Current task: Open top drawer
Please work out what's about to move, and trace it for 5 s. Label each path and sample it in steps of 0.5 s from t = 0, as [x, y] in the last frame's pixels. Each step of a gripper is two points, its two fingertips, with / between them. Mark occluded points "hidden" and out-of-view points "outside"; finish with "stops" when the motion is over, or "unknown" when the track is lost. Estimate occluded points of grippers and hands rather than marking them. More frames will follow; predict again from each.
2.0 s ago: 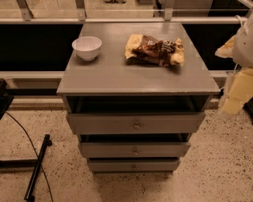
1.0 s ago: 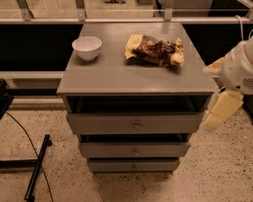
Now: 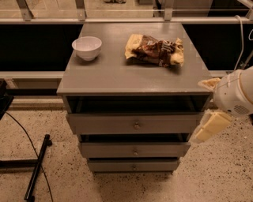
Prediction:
robot gripper with yellow fingers: [198, 84]/[194, 141] [188, 100]/[186, 153] [183, 105]/[183, 157] [192, 111]/[196, 172] [197, 115]/[205, 181] [186, 109]/[192, 165] [171, 103]/[175, 150] [167, 103]/[172, 147] [164, 102]/[168, 145] [161, 104]/[165, 140] [160, 108]/[162, 132]

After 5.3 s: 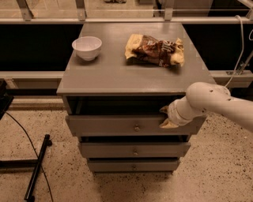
gray top drawer: [136, 118] [136, 120] [136, 121] [136, 121] [136, 121] [136, 121] [136, 121] [136, 122] [137, 124] [137, 126] [137, 129]
robot gripper with yellow fingers: [160, 110]/[160, 126] [160, 115]/[161, 131] [161, 116]/[161, 132] [160, 109]/[165, 141] [160, 106]/[166, 145] [158, 108]/[165, 145] [158, 114]/[162, 138] [158, 118]/[160, 136] [159, 121]/[161, 141] [158, 125]/[161, 147] [156, 131]/[160, 153]

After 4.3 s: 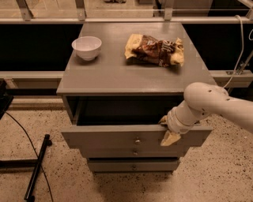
gray top drawer: [137, 125] [137, 128] [137, 131] [138, 134] stops
robot gripper with yellow fingers: [159, 123]/[161, 145] [157, 129]/[160, 151] [155, 135]/[159, 157] [155, 142]/[158, 163] [157, 140]/[161, 162] [162, 134]/[166, 155] [165, 132]/[168, 142] [166, 133]/[167, 136] [164, 133]/[166, 135] [163, 133]/[164, 135] [160, 138]/[161, 140]

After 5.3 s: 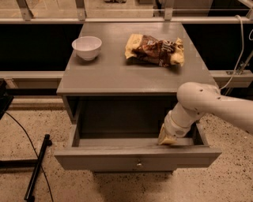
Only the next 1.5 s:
gray top drawer: [138, 135] [138, 139] [139, 142] [139, 142]
robot gripper with yellow fingers: [158, 142]/[159, 145] [158, 149]/[160, 151] [158, 153]/[160, 156] [163, 150]/[165, 153]

